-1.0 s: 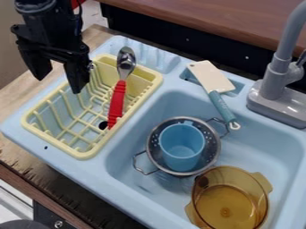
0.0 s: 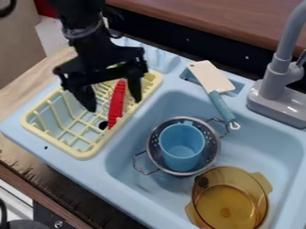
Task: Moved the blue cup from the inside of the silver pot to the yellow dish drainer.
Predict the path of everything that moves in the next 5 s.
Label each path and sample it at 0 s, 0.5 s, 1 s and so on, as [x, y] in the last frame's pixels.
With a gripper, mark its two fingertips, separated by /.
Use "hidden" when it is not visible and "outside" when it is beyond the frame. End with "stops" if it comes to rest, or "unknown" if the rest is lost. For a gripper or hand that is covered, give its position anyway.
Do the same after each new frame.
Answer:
blue cup: [182, 147] [182, 147] [182, 147] [182, 147] [181, 147] [183, 145] [192, 140] [182, 124] [145, 109] [107, 95] [81, 91]
silver pot with wire handles: [183, 146] [183, 146] [183, 146] [183, 146] [183, 146] [182, 145] [183, 141] stops
black robot gripper: [92, 110]/[138, 101] [121, 131]/[165, 114] [134, 145]/[175, 124] [145, 152]/[184, 131] [153, 158]/[189, 140] [160, 159]/[186, 145] [171, 151]/[181, 144] [160, 135]/[170, 127] [122, 121]/[132, 113] [84, 106]/[94, 98] [59, 101]/[68, 94]

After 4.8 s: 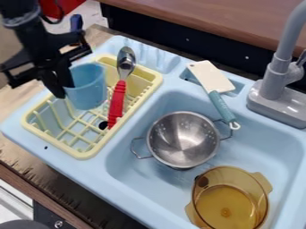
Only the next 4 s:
blue cup: [84, 87] [77, 97] [70, 108] [74, 120] [75, 128] [73, 129] stops
black robot gripper: [61, 97]/[71, 89] [55, 108]/[65, 100] [49, 118]/[59, 111] [52, 125]/[64, 119] [50, 126]/[69, 117] [41, 117]/[75, 102] [50, 111]/[93, 95] [75, 105]/[119, 102] [90, 101]/[134, 106]

